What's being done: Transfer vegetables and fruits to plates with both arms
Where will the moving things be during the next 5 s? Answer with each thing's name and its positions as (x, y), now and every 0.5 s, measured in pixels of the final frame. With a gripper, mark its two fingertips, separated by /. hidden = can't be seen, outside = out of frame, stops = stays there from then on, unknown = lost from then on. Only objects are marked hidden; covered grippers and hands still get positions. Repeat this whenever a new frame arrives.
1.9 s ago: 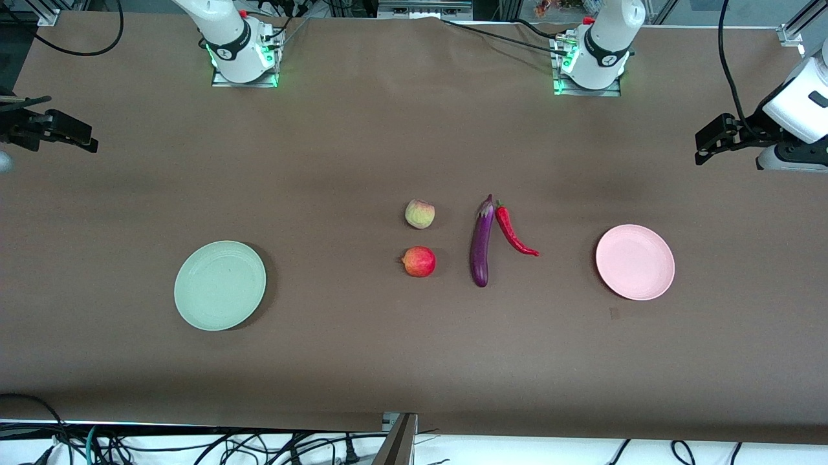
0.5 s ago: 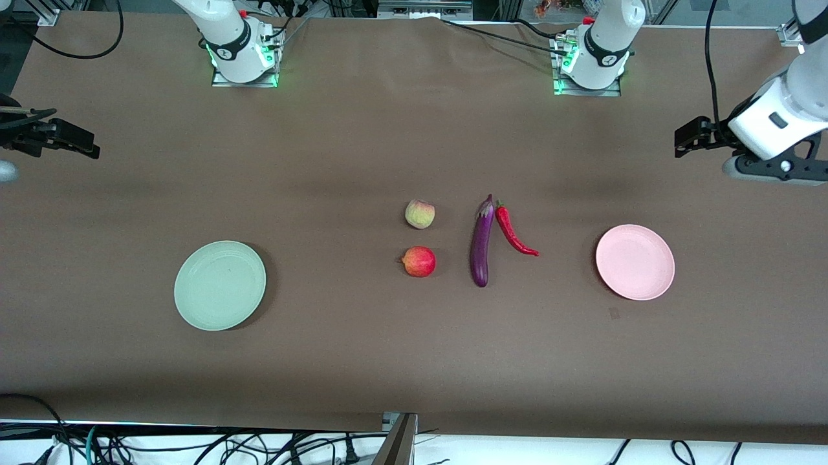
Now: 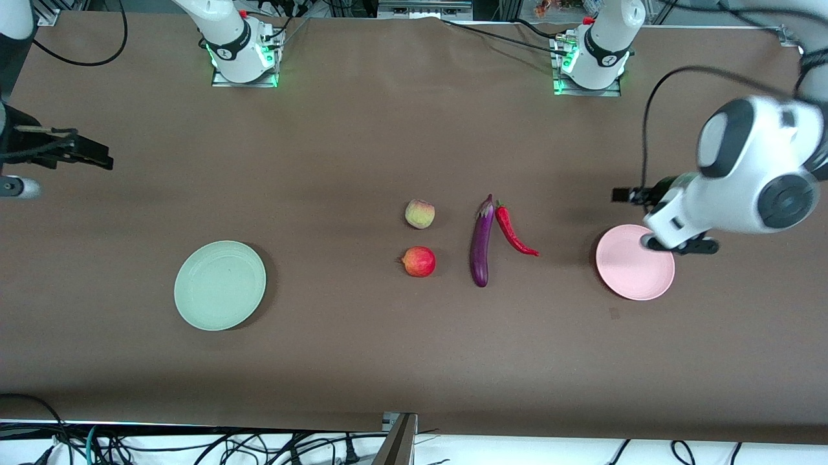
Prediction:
yellow-pink peach: (419, 214) (419, 214) (419, 214) (419, 214) (419, 214) (419, 214) (419, 214) (403, 218) (330, 237) (224, 262) (201, 262)
red chili pepper: (512, 232) (512, 232) (512, 232) (512, 232) (527, 234) (592, 239) (637, 248) (651, 259) (644, 263) stops
robot's left gripper: (617, 195)/(657, 197) (538, 234)/(573, 224) (496, 239)/(524, 226) (498, 235)/(510, 229) (510, 228)/(513, 227) (566, 239)/(569, 238) (642, 254)/(646, 254) (650, 267)/(656, 268) (638, 266)/(667, 274) (599, 251)/(634, 265) (502, 232)/(536, 246)
robot's right gripper: (58, 164)/(109, 165) (128, 202)/(173, 198) (225, 214)/(267, 218) (330, 212)/(366, 224) (381, 212)/(413, 226) (400, 205)/(431, 217) (405, 207)/(435, 218) (403, 214)/(428, 223) (307, 226)/(339, 231) (200, 257)/(232, 257) (184, 263)/(214, 263)

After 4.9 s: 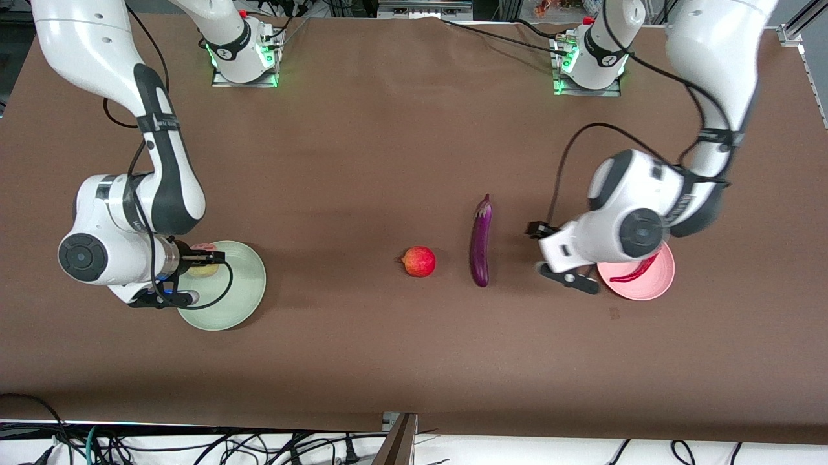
purple eggplant: (481, 242) (481, 242) (481, 242) (525, 239) (578, 237) (631, 234) (635, 243) stops
robot's left gripper: (532, 234)/(567, 248) (463, 236)/(496, 247) (467, 244)/(501, 249) (475, 249)/(488, 251) (544, 241)/(558, 242) (627, 244)/(640, 249) (622, 249)/(636, 256) (616, 246)/(646, 261) (627, 256)/(666, 271) (687, 226)/(741, 234) (707, 197)/(763, 199)
robot's right gripper: (187, 259)/(217, 259) (180, 270)/(208, 269) (181, 272)/(216, 271) (234, 258)/(272, 261) (331, 245)/(364, 261) (385, 241)/(416, 256) (390, 250)/(421, 262) (400, 251)/(433, 261) (401, 254)/(434, 262) (404, 259)/(431, 265) (395, 264)/(424, 269)

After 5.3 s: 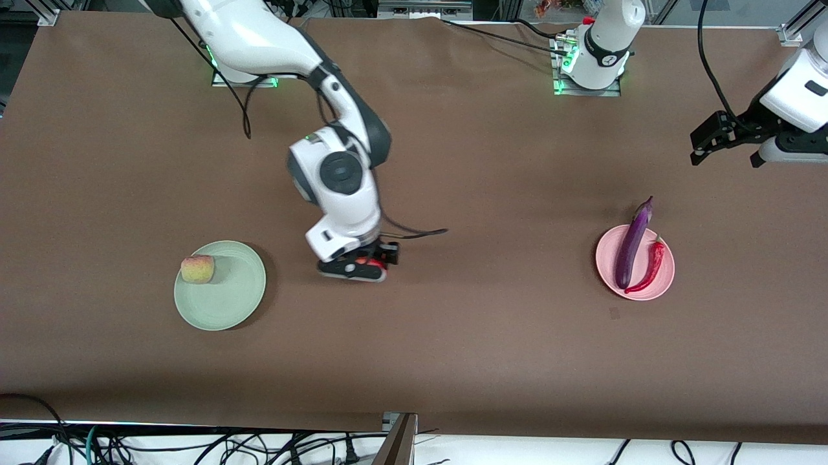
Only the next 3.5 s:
red pomegranate: (371, 261) (256, 263) (220, 264) (222, 266) (225, 269) stops
robot's right gripper: (355, 263)/(386, 267) (237, 264)/(271, 262) (197, 266)/(228, 263) (206, 275)/(236, 272) (177, 258)/(217, 255) (122, 213)/(168, 209) (51, 149)/(104, 149) (42, 124)/(99, 124)

